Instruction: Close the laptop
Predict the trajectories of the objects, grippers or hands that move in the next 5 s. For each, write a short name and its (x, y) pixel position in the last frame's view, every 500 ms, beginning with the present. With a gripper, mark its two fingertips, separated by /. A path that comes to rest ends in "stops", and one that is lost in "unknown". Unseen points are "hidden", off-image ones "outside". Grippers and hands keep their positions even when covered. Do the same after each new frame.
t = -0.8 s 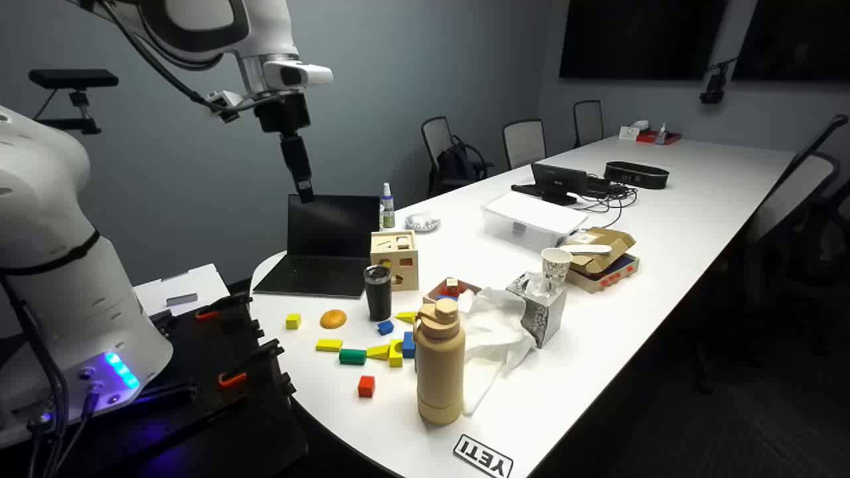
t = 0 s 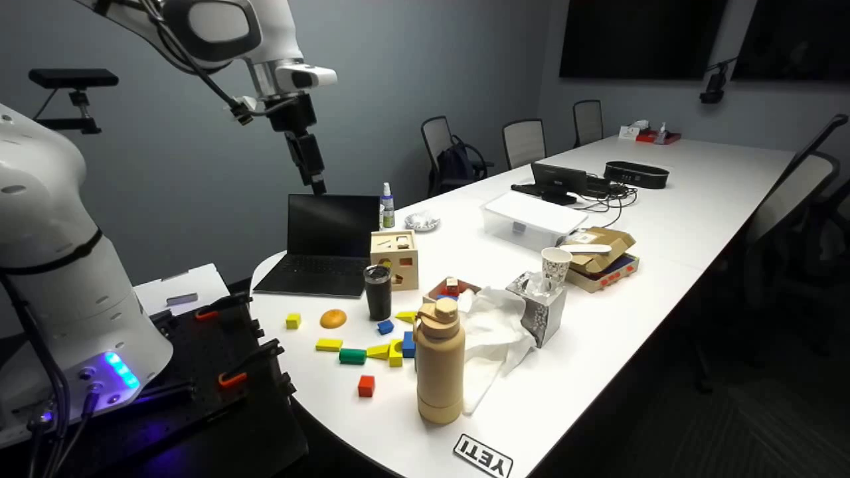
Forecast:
gripper: (323, 193)/(311, 184) (335, 190)/(315, 184) (346, 198)/(324, 193) (348, 201)/(325, 196) (346, 198)/(323, 194) (347, 185)/(324, 181) (343, 192)/(321, 189) (343, 194)/(321, 191) (344, 190)/(323, 187) (343, 197)/(321, 193) (343, 199)/(321, 195)

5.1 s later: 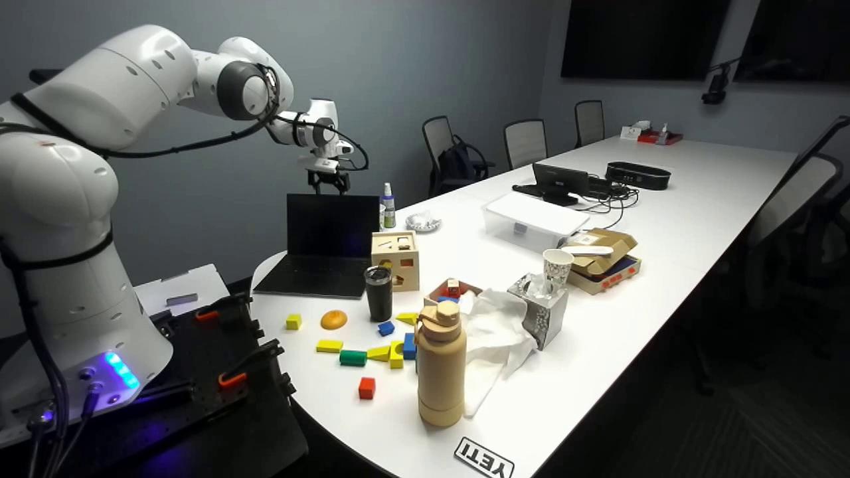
black laptop: (321, 247) (320, 247) (319, 249) (317, 255) (315, 263) (314, 270) stops
gripper: (342, 199)/(320, 195) (341, 200)/(319, 197) (342, 208)/(320, 205) (337, 221)/(316, 218) (331, 234)/(311, 231) (330, 250)/(311, 246) (326, 260)/(308, 255) (323, 264)/(305, 260) (322, 268)/(303, 263) (320, 272)/(303, 266) (331, 259)/(314, 254)

